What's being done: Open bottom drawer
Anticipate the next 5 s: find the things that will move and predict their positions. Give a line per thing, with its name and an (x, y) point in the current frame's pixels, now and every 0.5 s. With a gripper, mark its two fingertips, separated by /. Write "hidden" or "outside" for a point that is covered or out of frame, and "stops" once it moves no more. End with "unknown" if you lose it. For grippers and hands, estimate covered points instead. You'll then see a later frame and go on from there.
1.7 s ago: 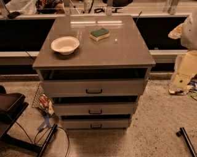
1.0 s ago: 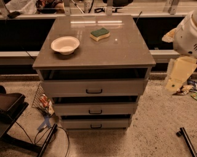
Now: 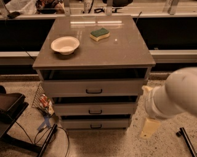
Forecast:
robot gripper: (143, 88)/(143, 137) (140, 95)/(139, 142) (132, 100)/(131, 145) (121, 104)/(122, 147) (111, 108)/(112, 149) (104, 112)/(103, 149) (100, 116)/(99, 151) (97, 121)/(96, 153) (93, 127)/(91, 156) (90, 130)/(88, 156) (90, 129)/(87, 156)

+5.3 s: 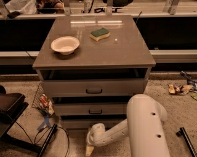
robot gripper: (90, 128)/(88, 155) (93, 126)/(90, 153) (95, 125)/(93, 150) (94, 124)/(92, 148) (93, 125)/(91, 147) (93, 126)/(92, 139) (94, 128)/(93, 130) stops

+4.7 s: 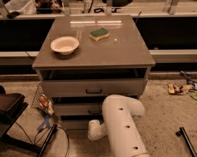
grey drawer with black handle: (95, 123) (95, 123) (95, 123) (95, 123) (95, 122) (95, 122) (95, 122) (95, 122) (95, 124) (95, 126) (95, 127)
robot gripper: (94, 128)/(93, 130) (94, 128)/(93, 130) (93, 127)/(93, 136) (93, 125)/(92, 144) (93, 124)/(92, 150) (93, 123)/(94, 149) (94, 124)/(95, 147) (95, 125)/(96, 143) (95, 129)/(96, 137) (96, 133)/(96, 136) (96, 136)/(97, 138)

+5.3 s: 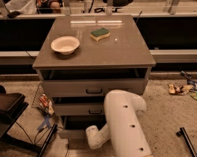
robot gripper: (97, 137)/(97, 140) (101, 138)/(103, 140) (106, 139)/(108, 140) (109, 136)/(112, 136) (108, 123)/(111, 123) (109, 120)/(111, 120) (110, 117)/(112, 117) (111, 115)/(113, 115) stops

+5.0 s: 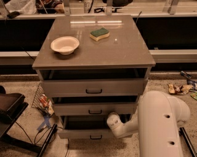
grey drawer with black handle: (95, 128) (95, 128) (95, 128) (95, 128) (95, 128) (95, 128) (95, 128) (95, 128) (95, 128) (95, 129) (95, 132)
robot gripper: (111, 115)/(113, 115) (111, 115)/(113, 115) (112, 115)/(114, 115) (114, 118)/(116, 119) (117, 122)/(119, 122) (118, 124)/(121, 124) (117, 122)/(119, 122) (117, 120)/(119, 121) (119, 122)/(121, 122) (121, 125)/(123, 125) (121, 131)/(123, 132)

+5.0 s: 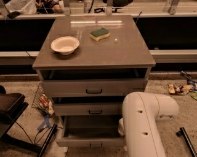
grey drawer with black handle: (95, 132) (95, 133) (95, 135) (95, 138) (95, 139) (95, 139) (95, 139) (95, 140) (95, 140) stops
robot gripper: (121, 131)/(123, 132) (122, 135)/(124, 135) (122, 140)/(124, 141) (123, 146)/(125, 146) (123, 148)/(125, 148) (124, 148)/(126, 148) (124, 148)/(126, 149) (124, 151)/(126, 151) (124, 153)/(127, 153) (125, 154)/(127, 154) (125, 155)/(127, 155)

